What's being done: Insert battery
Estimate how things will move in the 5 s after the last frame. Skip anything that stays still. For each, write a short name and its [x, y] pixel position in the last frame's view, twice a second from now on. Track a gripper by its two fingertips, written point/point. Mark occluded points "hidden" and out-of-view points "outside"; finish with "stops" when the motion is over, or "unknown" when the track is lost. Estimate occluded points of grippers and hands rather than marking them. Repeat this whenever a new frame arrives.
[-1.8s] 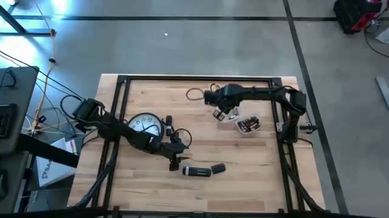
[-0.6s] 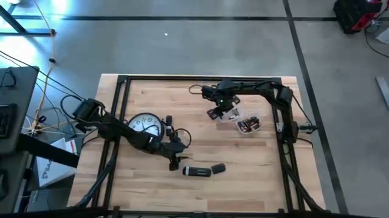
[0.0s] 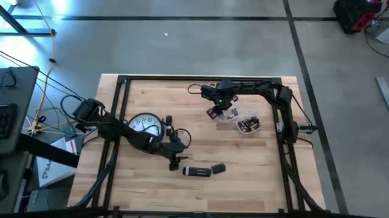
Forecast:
right gripper: [223, 115]/[229, 110] [223, 115]/[227, 111] [222, 116]/[226, 112] [222, 116]/[225, 113] [218, 125]/[221, 122] [212, 144]/[213, 141] [205, 164]/[205, 160] [202, 172]/[202, 168] stops

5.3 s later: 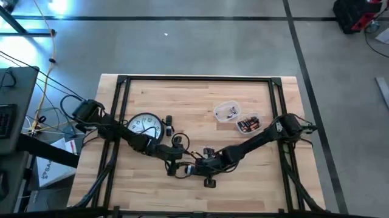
clear tub with few batteries: [227, 112] [227, 112] [227, 112] [227, 111] [226, 110] [225, 108] stops
right gripper: [202, 173]/[202, 168] [212, 149]/[214, 144] [222, 125]/[226, 120] [225, 115]/[230, 110] [224, 114]/[229, 109] [224, 111]/[229, 106] [223, 109]/[228, 105] stops

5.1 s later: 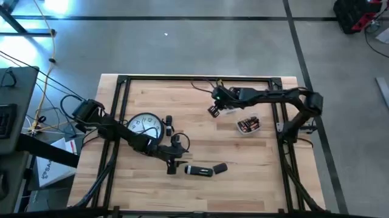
left gripper: [188, 162]/[189, 153] [188, 162]/[189, 153] [190, 162]/[190, 152] [190, 168]/[191, 158] [188, 173]/[190, 163] stops
right gripper: [223, 107]/[226, 104] [213, 136]/[215, 133] [203, 167]/[204, 163] [203, 172]/[203, 169] stops

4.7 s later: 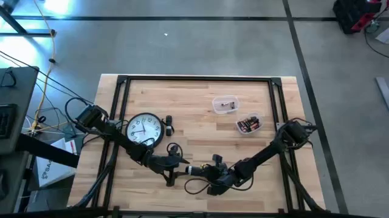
left gripper: [188, 173]/[190, 163] [188, 173]/[190, 163] [188, 173]/[190, 163] [188, 173]/[190, 163] [188, 173]/[190, 163] [188, 173]/[190, 163] [188, 173]/[190, 163] [188, 173]/[190, 163] [189, 175]/[191, 165] [189, 178]/[191, 168] [189, 181]/[191, 171]
right gripper: [204, 173]/[204, 170] [204, 173]/[204, 170] [204, 173]/[204, 170] [204, 173]/[204, 170] [204, 173]/[204, 170] [204, 173]/[204, 170] [204, 173]/[204, 170] [204, 173]/[204, 170] [206, 173]/[206, 169] [209, 173]/[209, 169] [211, 173]/[211, 169]

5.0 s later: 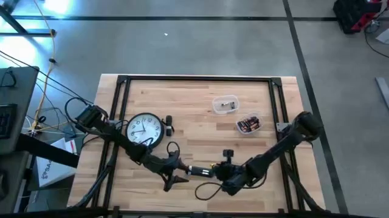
black battery cover: hidden [220, 168] [220, 168] [220, 168] [220, 168] [220, 168] [220, 168] [220, 168] [221, 168] [218, 167] [211, 171]
left gripper: [189, 181]/[191, 171] [191, 173]/[193, 162] [196, 165]/[196, 155] [202, 158]/[201, 148] [204, 155]/[203, 146] [205, 156]/[204, 147] [201, 158]/[200, 148] [188, 162]/[186, 152] [179, 168]/[177, 158] [183, 172]/[181, 163] [186, 172]/[185, 163]
right gripper: [211, 173]/[211, 169] [220, 169]/[220, 165] [228, 165]/[229, 157] [228, 165]/[227, 155] [226, 168]/[223, 157] [222, 172]/[218, 161] [218, 173]/[214, 164] [218, 173]/[214, 164] [218, 173]/[215, 164] [214, 172]/[212, 163] [206, 176]/[205, 167]

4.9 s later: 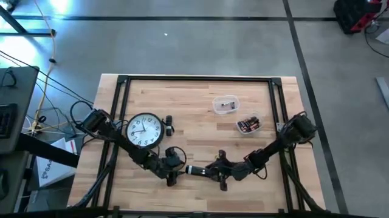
black battery cover: [211, 171] hidden hidden hidden hidden hidden hidden hidden [200, 182] hidden hidden
right gripper: [207, 176]/[205, 167] [205, 175]/[205, 167] [203, 175]/[205, 167] [201, 175]/[204, 167] [201, 175]/[204, 167] [199, 176]/[203, 167] [201, 179]/[205, 170] [201, 180]/[206, 171] [201, 181]/[205, 173] [198, 182]/[202, 175] [198, 180]/[201, 175]

